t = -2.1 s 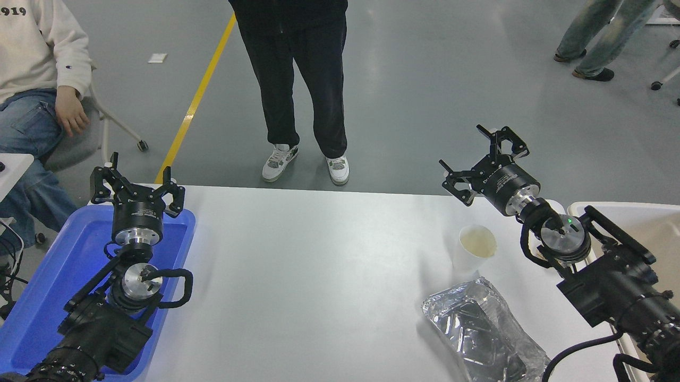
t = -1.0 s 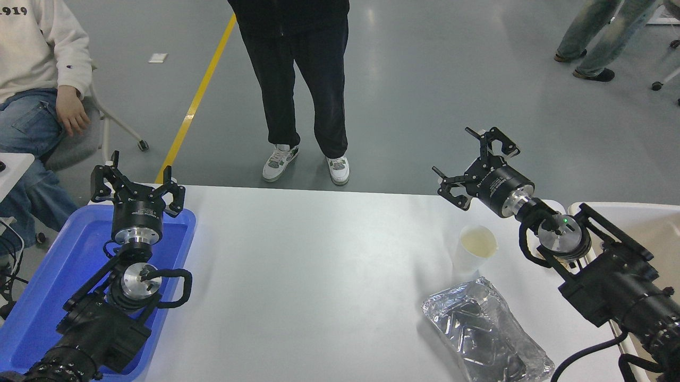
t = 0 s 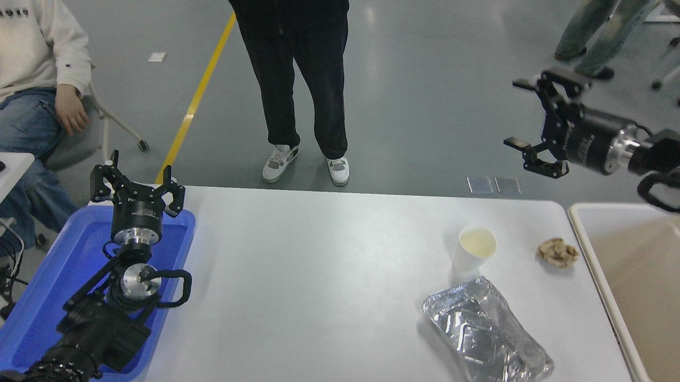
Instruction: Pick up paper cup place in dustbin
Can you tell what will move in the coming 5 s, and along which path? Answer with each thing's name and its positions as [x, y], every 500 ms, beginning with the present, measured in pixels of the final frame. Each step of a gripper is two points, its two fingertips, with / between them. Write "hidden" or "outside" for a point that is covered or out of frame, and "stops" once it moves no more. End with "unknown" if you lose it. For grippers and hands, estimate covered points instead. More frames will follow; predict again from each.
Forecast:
robot's right gripper: [512, 88]/[501, 139] [541, 74]/[552, 124] [530, 111]/[566, 143] [547, 183]/[598, 197] [560, 204]/[623, 208] [539, 202]/[604, 201] [534, 220]/[596, 222] [512, 222]/[567, 224] [499, 230]/[546, 229] [500, 238]/[544, 237] [491, 242]/[533, 241]

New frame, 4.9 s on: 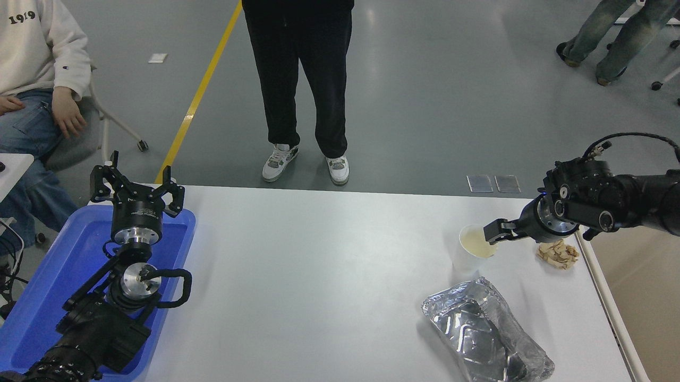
white paper cup: [474, 251] [474, 251] [480, 250] [485, 250] [483, 235] [500, 177] [546, 110] [629, 76] hidden hidden [675, 271]
robot's right gripper: [494, 241]/[536, 240] [490, 245]/[524, 245] [507, 251]/[507, 251] [505, 250]/[505, 250] [497, 239]/[497, 239] [516, 184]/[516, 184] [560, 107]/[560, 107] [654, 83]/[654, 83] outside outside outside

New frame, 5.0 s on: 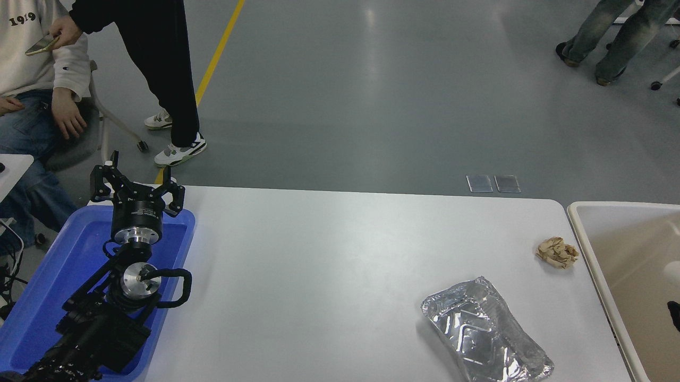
white paper cup: [676, 271] [640, 313] hidden hidden hidden hidden hidden hidden hidden hidden hidden
robot's right gripper: outside outside/[679, 335] outside outside/[664, 219] [595, 111]/[578, 155] [526, 74]/[515, 121] [519, 31]/[531, 79] [471, 37]/[512, 66] [423, 102]/[477, 105] [428, 178]/[482, 172] [488, 214]/[546, 217]

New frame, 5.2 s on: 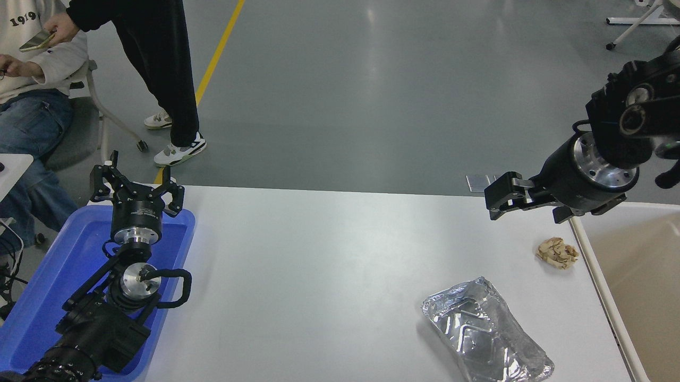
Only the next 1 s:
robot's right gripper: [498, 217]/[557, 222] [493, 210]/[555, 212] [475, 226]/[538, 221]

